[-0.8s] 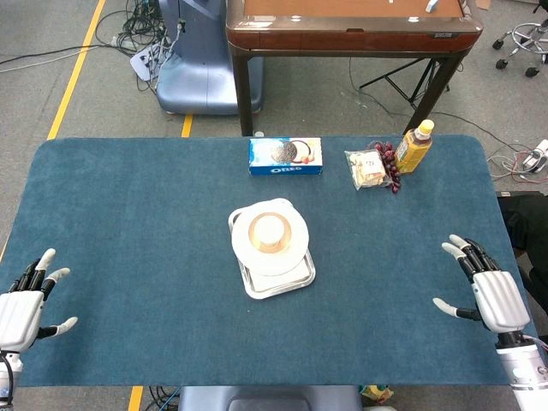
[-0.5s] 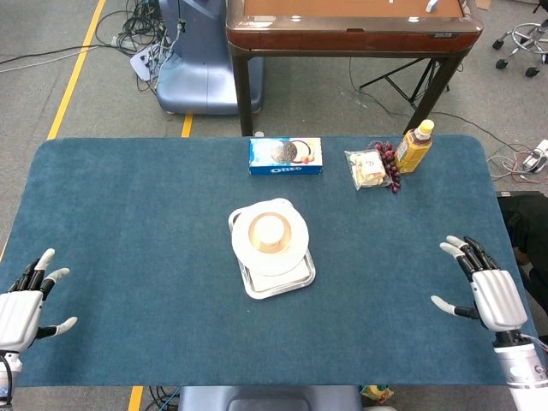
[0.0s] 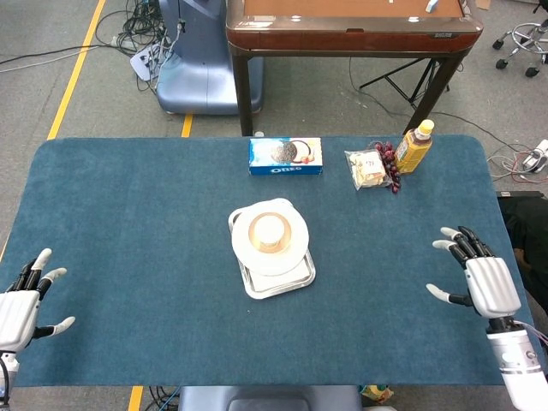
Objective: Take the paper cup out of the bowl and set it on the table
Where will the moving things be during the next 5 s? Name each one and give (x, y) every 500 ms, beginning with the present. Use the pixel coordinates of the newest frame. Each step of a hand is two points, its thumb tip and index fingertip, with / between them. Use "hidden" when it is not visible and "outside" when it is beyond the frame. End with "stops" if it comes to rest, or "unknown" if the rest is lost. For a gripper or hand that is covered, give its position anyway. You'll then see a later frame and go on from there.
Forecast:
left robot hand: (74, 319)/(65, 271) (72, 319)/(62, 271) (64, 320)/(53, 273) (59, 321)/(46, 273) (55, 322)/(42, 274) (51, 323)/(37, 276) (49, 324)/(33, 277) (45, 325)/(29, 279) (42, 324)/(26, 280) stops
right robot hand: (427, 286)/(433, 244) (411, 262)/(414, 227) (373, 238)/(374, 210) (335, 230)/(333, 207) (313, 234)/(310, 215) (295, 239)/(292, 223) (290, 241)/(284, 226) (283, 243)/(277, 229) stops

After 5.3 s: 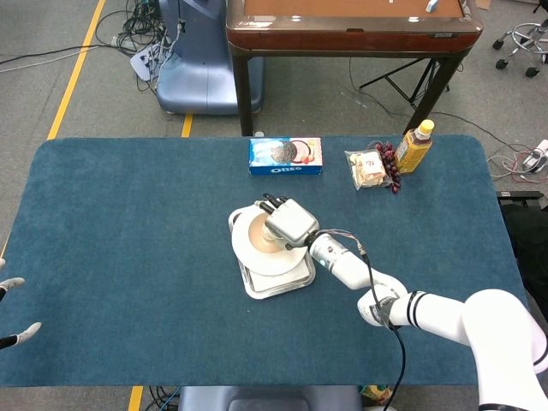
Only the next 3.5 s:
white paper cup: (277, 227) (272, 223) (291, 220) (321, 232) (334, 243) (339, 247) stops
left robot hand: (40, 324)/(24, 280) (39, 324)/(23, 280) (43, 323)/(28, 280) (46, 323)/(31, 280) (47, 323)/(32, 280) (46, 323)/(32, 280) (49, 323)/(34, 280) (55, 322)/(42, 280)
right robot hand: (279, 241)/(276, 234) (275, 237)/(270, 229) (291, 233)/(289, 225) (318, 242)/(317, 233) (331, 251)/(329, 243) (338, 257)/(333, 246) (354, 259)/(345, 233) (390, 249)/(385, 218)

